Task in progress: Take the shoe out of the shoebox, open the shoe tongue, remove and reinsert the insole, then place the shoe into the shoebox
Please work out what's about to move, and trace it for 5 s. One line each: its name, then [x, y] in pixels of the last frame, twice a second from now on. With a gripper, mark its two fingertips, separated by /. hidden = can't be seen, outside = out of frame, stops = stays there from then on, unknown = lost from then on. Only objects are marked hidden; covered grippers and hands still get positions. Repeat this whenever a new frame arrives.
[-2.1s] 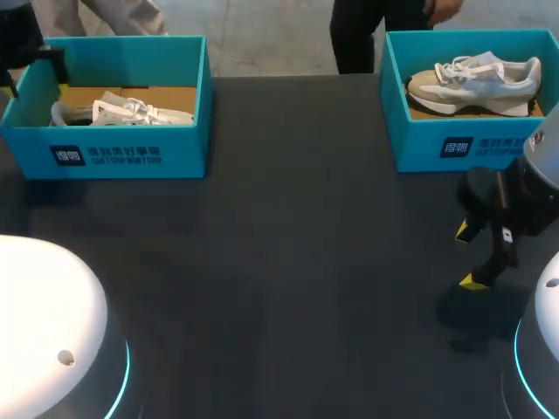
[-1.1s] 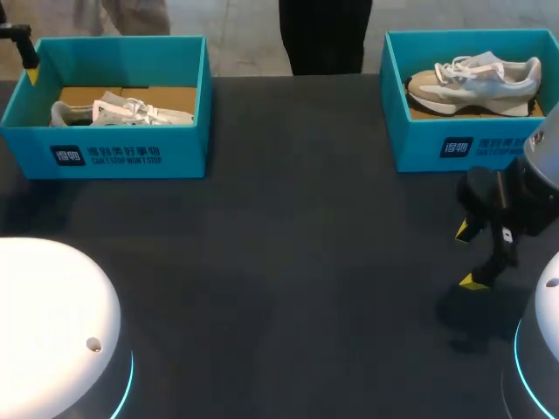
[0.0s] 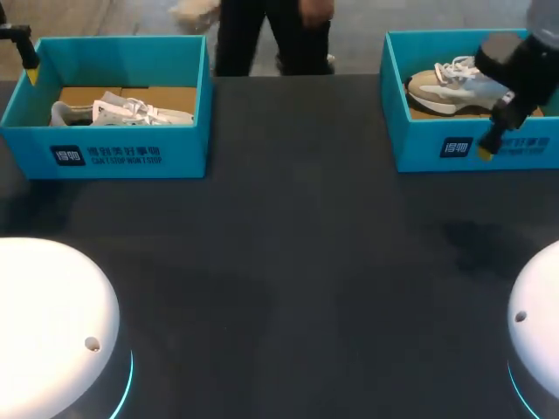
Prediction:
robot's right gripper: [484, 158]/[511, 129] [477, 147]/[508, 120] [511, 88]/[551, 68] [508, 80]/[547, 60] [501, 80]/[539, 60] [512, 55]/[555, 41] [510, 52]/[553, 40] [506, 60]/[547, 50] [514, 66]/[549, 58] [518, 72]/[541, 66] [520, 77]/[544, 71]

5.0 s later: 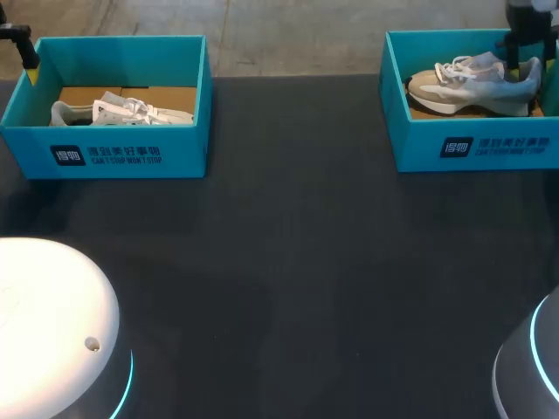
beige and white sneaker: [474, 86] [474, 86] [474, 86] [474, 86] [480, 72] [487, 55] [495, 37] [494, 23] [492, 10] [481, 32] [467, 64]
robot's right gripper: [520, 77]/[544, 70] [519, 85]/[549, 79] [515, 90]/[545, 86] [522, 93]/[541, 91] [529, 93]/[536, 92] [539, 74]/[547, 73] outside outside outside outside [553, 76]/outside

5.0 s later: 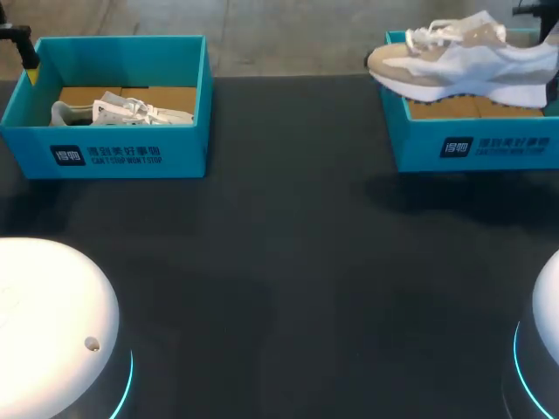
beige and white sneaker: [467, 64] [445, 102] [423, 140] [397, 183] [371, 216] [355, 234] [328, 260] [301, 284] [293, 288] [289, 290] [289, 291]
robot's right gripper: [553, 76]/outside [550, 84]/outside [515, 124]/[525, 123] [483, 190]/[493, 190] [451, 231]/[461, 232] [443, 236]/[453, 236] [406, 277]/[415, 277] [381, 289]/[390, 289] [370, 289]/[378, 288] [369, 288]/[377, 288] [353, 288]/[392, 286]

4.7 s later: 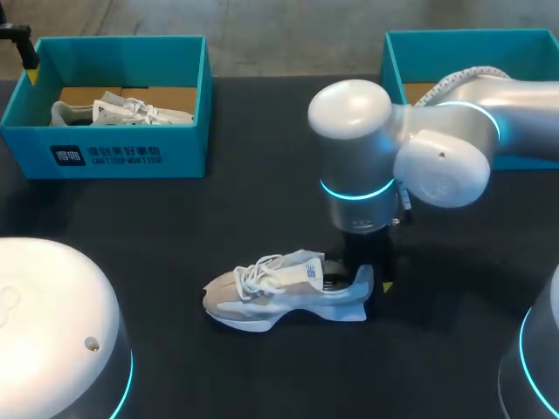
robot's right gripper: [364, 289]/[382, 288] [341, 284]/[390, 282] [353, 266]/[403, 256] [362, 258]/[404, 241] [368, 254]/[408, 238] [412, 257]/[432, 230] [431, 274]/[425, 238] [435, 284]/[411, 243] [431, 284]/[409, 244] [416, 302]/[402, 260] [409, 309]/[399, 267]

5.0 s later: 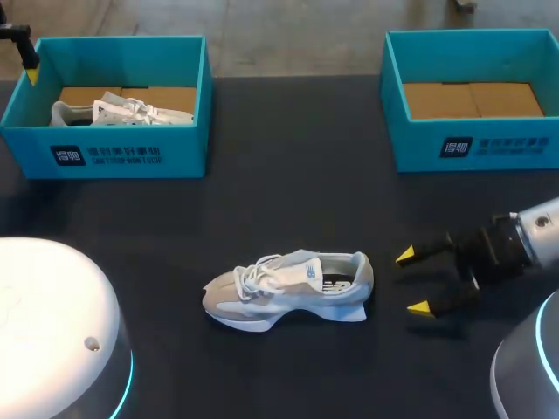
robot's right gripper: [409, 309]/[399, 267] [414, 302]/[407, 261] [403, 304]/[399, 265] [387, 311]/[384, 272] [372, 309]/[368, 271] [360, 310]/[358, 272] [353, 308]/[353, 270] [356, 303]/[353, 266] [349, 308]/[343, 270] [342, 312]/[335, 272] [337, 311]/[329, 271]

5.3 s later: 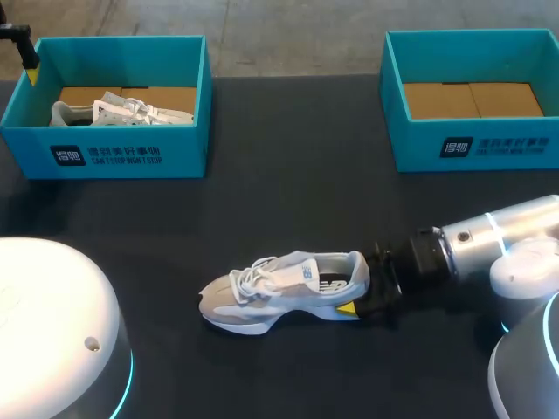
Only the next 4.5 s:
robot's left gripper: [30, 81]/outside [32, 81]/outside [69, 97]/[18, 109] [87, 110]/[46, 130] [94, 112]/[69, 133] [114, 153]/[115, 175] [124, 169]/[148, 192] [141, 206]/[178, 220] [170, 220]/[220, 220] [190, 245]/[241, 233]

